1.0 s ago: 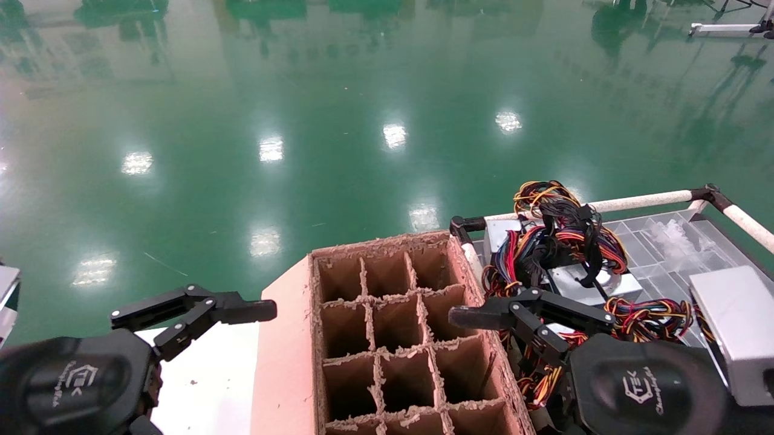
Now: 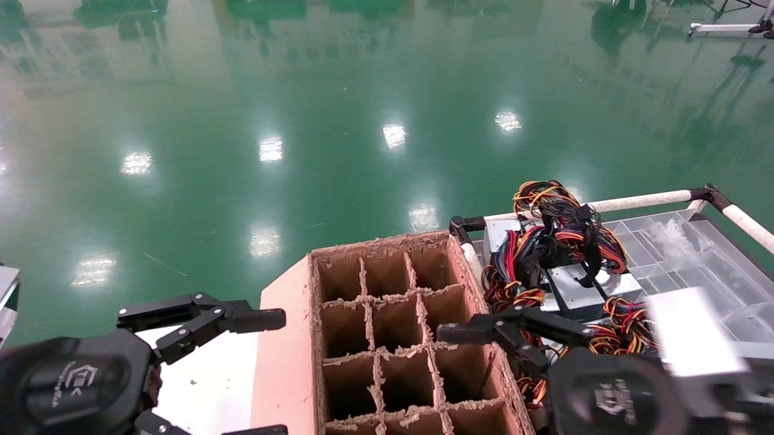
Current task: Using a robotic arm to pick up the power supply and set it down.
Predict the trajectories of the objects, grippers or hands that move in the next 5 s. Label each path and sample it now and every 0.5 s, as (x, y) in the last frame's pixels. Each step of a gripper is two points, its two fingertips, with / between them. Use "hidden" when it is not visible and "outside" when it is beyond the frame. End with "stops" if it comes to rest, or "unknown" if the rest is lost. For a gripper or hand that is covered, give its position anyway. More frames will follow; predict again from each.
power supply with colorful cables: hidden hidden hidden hidden hidden hidden hidden (361, 391) (450, 326) (604, 296) (758, 266)
robot's left gripper: (277, 434)/(279, 314) (291, 404)/(291, 332) (297, 376)/(297, 354) (297, 371)/(297, 359) (295, 391)/(294, 342) (283, 424)/(284, 320) outside/(275, 310) stops
robot's right gripper: outside/(448, 359) outside/(410, 406) outside/(374, 434) outside outside outside outside (375, 382)/(375, 378) (468, 244)/(469, 240) (687, 101)/(688, 97) outside

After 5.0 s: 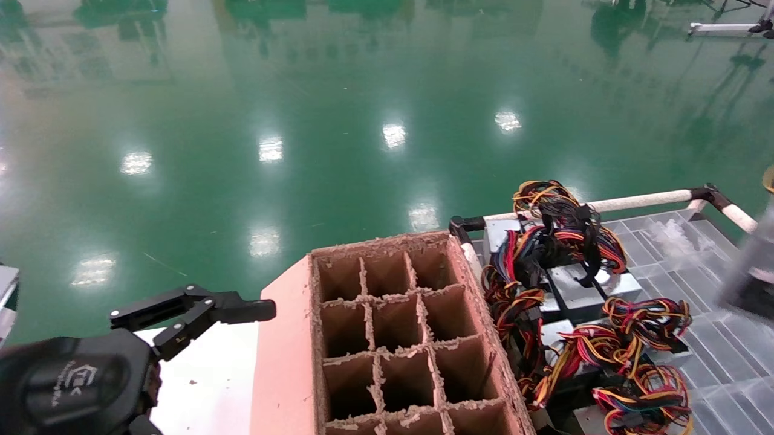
power supply with colorful cables: (758, 266) (760, 345) (745, 376) (726, 368) (722, 364) (723, 355) (731, 372) (738, 391) (749, 413) (756, 417) (743, 401)
robot's right gripper: outside outside outside (768, 337)/(769, 333) (758, 327)/(759, 325) (765, 312)/(767, 310) outside outside outside outside outside

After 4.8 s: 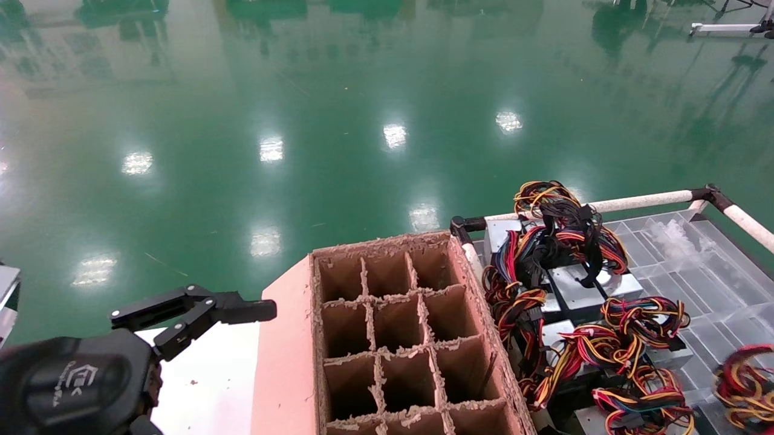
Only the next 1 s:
power supply with colorful cables: (746, 401) (738, 400) (729, 409)

